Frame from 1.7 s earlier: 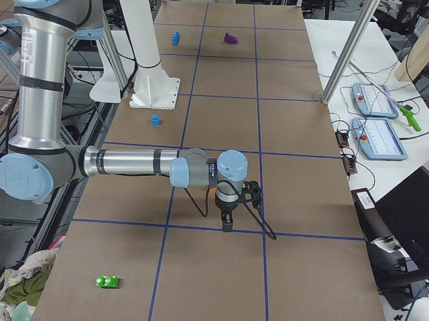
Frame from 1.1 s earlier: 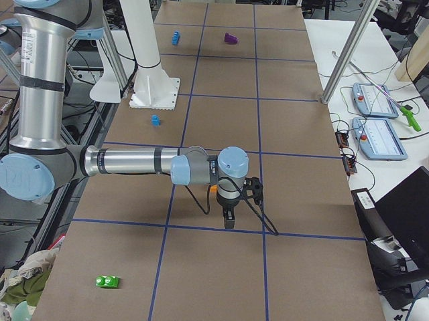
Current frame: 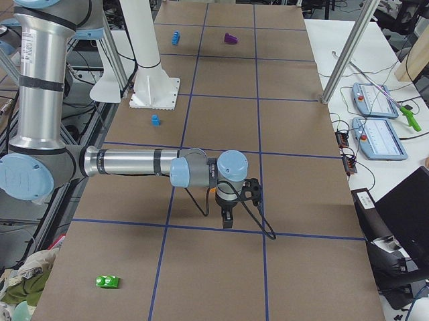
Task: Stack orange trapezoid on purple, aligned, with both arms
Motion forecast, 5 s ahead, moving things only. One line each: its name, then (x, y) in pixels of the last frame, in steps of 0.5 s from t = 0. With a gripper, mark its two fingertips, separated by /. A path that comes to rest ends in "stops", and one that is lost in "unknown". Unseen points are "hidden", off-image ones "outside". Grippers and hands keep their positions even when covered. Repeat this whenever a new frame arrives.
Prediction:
purple trapezoid block: (231, 39) (231, 39) (231, 39) (231, 39) (231, 39) (232, 41) (232, 54) (232, 68) (232, 82) (232, 87) (232, 90)
robot's left gripper: outside (233, 10)/(232, 15) (229, 29)/(226, 34) (227, 36)/(223, 42) (226, 38)/(223, 43) (226, 41)/(225, 43) (235, 48)/(234, 50) (228, 69)/(227, 72) (224, 86)/(224, 89) (225, 92)/(225, 96) (224, 94)/(224, 98)

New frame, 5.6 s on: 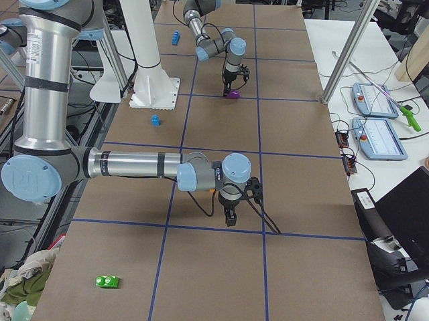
robot's left gripper: (224, 94)/(224, 98) (224, 94)/(224, 98) (224, 95)/(224, 98) (224, 95)/(224, 99) (227, 89)/(226, 98) (231, 75)/(231, 84) (231, 68)/(231, 76) stops
robot's right gripper: (224, 200)/(228, 221) (224, 199)/(228, 221) (224, 199)/(228, 221) (224, 199)/(228, 221) (224, 196)/(229, 217) (229, 182)/(231, 202) (225, 172)/(223, 190) (216, 176)/(215, 194) (213, 181)/(213, 198) (214, 183)/(214, 197) (216, 182)/(216, 195)

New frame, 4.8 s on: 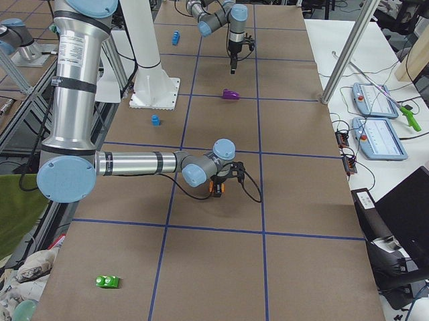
orange trapezoid block: (217, 187) (217, 187) (224, 172) (230, 143) (235, 102) (233, 89) (231, 88) (230, 87) (228, 87) stops
robot's left gripper: (231, 67)/(232, 75) (231, 67)/(231, 75) (231, 67)/(231, 75) (231, 59)/(231, 67) (233, 50)/(232, 58) stops
robot's right gripper: (215, 181)/(216, 195) (216, 183)/(216, 194) (218, 178)/(218, 184) (236, 143)/(237, 149) (234, 104)/(235, 109) (232, 89)/(232, 93) (228, 87)/(228, 91) (228, 86)/(228, 90) (227, 88)/(228, 92) (227, 90)/(227, 94) (226, 91)/(227, 95)

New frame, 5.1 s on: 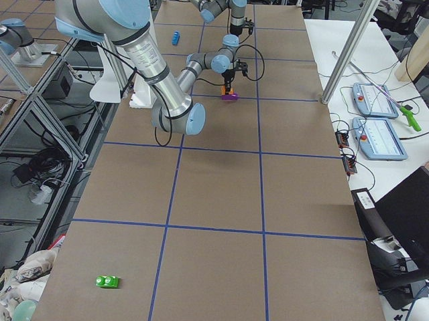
robot's left gripper: (234, 47)/(232, 56) (233, 48)/(232, 56) (234, 48)/(232, 56) (234, 48)/(232, 56) (234, 47)/(232, 55) (237, 41)/(235, 49) (242, 26)/(239, 32) (248, 6)/(245, 11) outside/(246, 3) outside/(246, 2) outside
robot's right gripper: (226, 91)/(227, 95) (226, 91)/(226, 95) (226, 92)/(226, 96) (226, 91)/(226, 96) (228, 84)/(229, 95) (232, 84)/(232, 95) (235, 117)/(236, 131) (240, 165)/(244, 183) (237, 199)/(241, 222) stops

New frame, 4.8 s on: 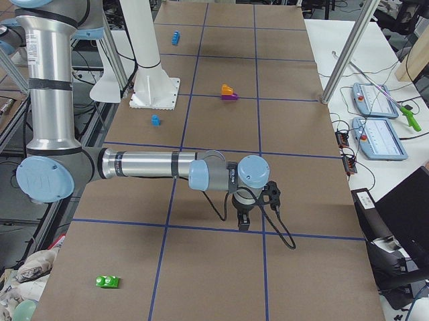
robot's right gripper: (238, 201)/(241, 225) (237, 203)/(239, 226) (232, 206)/(234, 229) (231, 205)/(233, 229) (234, 206)/(237, 229) stops

